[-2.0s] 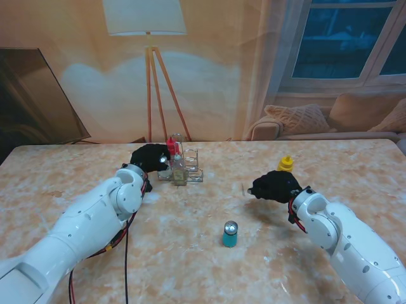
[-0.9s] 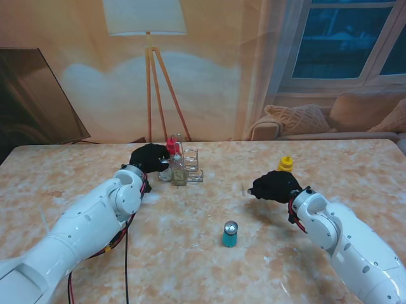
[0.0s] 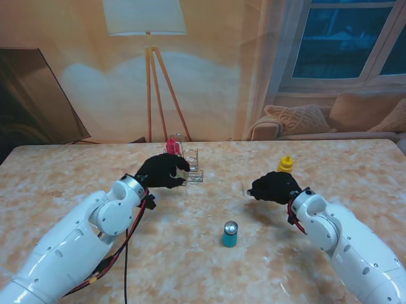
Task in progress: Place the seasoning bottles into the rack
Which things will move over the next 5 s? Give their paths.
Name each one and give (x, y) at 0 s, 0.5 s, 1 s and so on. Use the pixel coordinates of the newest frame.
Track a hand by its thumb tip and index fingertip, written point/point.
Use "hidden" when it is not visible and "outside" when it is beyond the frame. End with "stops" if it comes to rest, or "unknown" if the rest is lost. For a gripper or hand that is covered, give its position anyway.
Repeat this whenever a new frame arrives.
teal shaker with silver cap: (230, 234) (230, 234) (230, 234) (230, 234) (230, 234) (230, 237) (230, 238) (227, 235) (217, 220) (206, 192) (202, 178)
left robot hand: (185, 182)/(189, 170) (208, 210)/(216, 196) (218, 223)/(231, 209) (226, 235)/(242, 222) (229, 239)/(245, 228) (229, 240)/(243, 231) (229, 240)/(240, 232) (225, 237)/(236, 229) (217, 222)/(227, 213) (206, 195)/(215, 186) (203, 181)/(211, 172)

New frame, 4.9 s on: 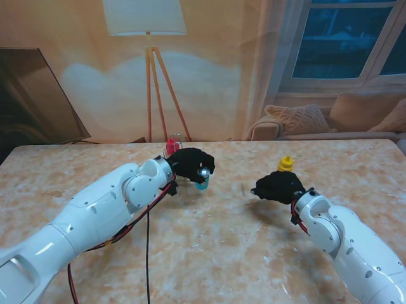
teal shaker with silver cap: (202, 179) (199, 174) (198, 173) (198, 172) (197, 171) stops
left robot hand: (204, 182)/(212, 173) (200, 175)/(209, 167) (200, 174)/(208, 166) (199, 173)/(207, 165) (198, 172)/(206, 164) (198, 171)/(205, 163) (198, 170)/(204, 162) (202, 166)/(207, 158) (203, 166)/(207, 157) (189, 181)/(191, 172) (175, 193)/(176, 185)

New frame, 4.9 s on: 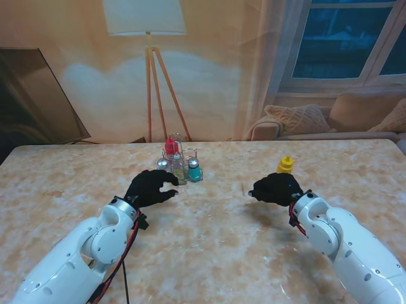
left robot hand: (177, 193)/(178, 184) (169, 196)/(168, 187) (166, 194)/(164, 186) (164, 193)/(162, 184) (162, 192)/(161, 183) stops
right robot hand: (249, 193)/(254, 187) (248, 194)/(253, 187) (251, 184)/(256, 177) (264, 178)/(263, 167) (276, 172)/(270, 156) (282, 171)/(274, 155) (285, 173)/(276, 159) (287, 172)/(279, 163) (287, 175)/(279, 165) (285, 175)/(278, 165) (284, 174)/(277, 165)

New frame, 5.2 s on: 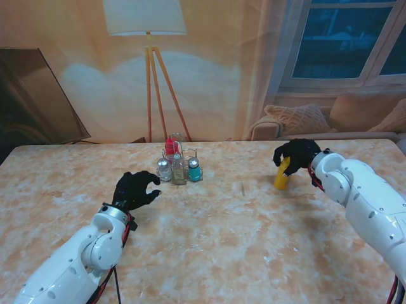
yellow squeeze bottle: (284, 173) (279, 170) (265, 156) (238, 141) (222, 137) (207, 133) (199, 133) (192, 133) (191, 136) (191, 139) (190, 141)
left robot hand: (160, 192)/(159, 184) (160, 192)/(158, 184) (159, 191)/(157, 183) (156, 191)/(154, 182) (155, 190)/(153, 182) (153, 190)/(151, 181) (151, 189)/(148, 181) (149, 188)/(146, 180) stops
right robot hand: (285, 174)/(277, 165) (281, 172)/(273, 163) (266, 157)/(259, 149) (240, 142)/(232, 134) (223, 136)/(216, 129) (209, 132)/(202, 125) (200, 132)/(193, 125) (193, 133)/(187, 125) (191, 136)/(185, 128) (191, 138)/(185, 131) (190, 140)/(185, 133)

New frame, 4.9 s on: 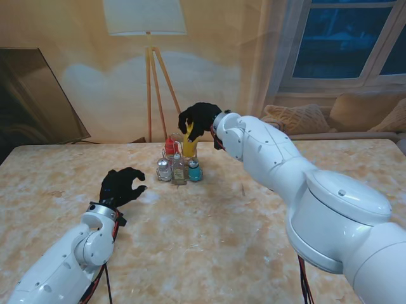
teal shaker with silver cap: (194, 170) (194, 170) (195, 171) (195, 173) (190, 175) (188, 178) stops
yellow squeeze bottle: (190, 141) (190, 143) (190, 145) (191, 147) (189, 150) (190, 152) (190, 153) (190, 156) stops
right robot hand: (190, 140)/(185, 133) (189, 143)/(184, 135) (189, 145)/(183, 137) (190, 148)/(184, 141) (189, 149)/(184, 142) (188, 151)/(183, 143) (187, 151)/(183, 145) (185, 152)/(182, 146) (185, 152)/(182, 145) (183, 149)/(182, 141) (185, 146)/(184, 140)

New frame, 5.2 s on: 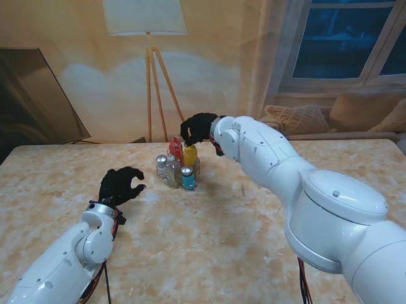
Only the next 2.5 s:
left robot hand: (146, 186)/(143, 179) (147, 187)/(144, 179) (151, 189)/(148, 181) (156, 190)/(154, 182) (159, 190)/(157, 181) (161, 189)/(159, 181)
right robot hand: (186, 145)/(185, 139) (201, 136)/(201, 130) (231, 139)/(230, 132) (241, 160)/(241, 152) (243, 175)/(244, 169) (243, 179)/(245, 175)

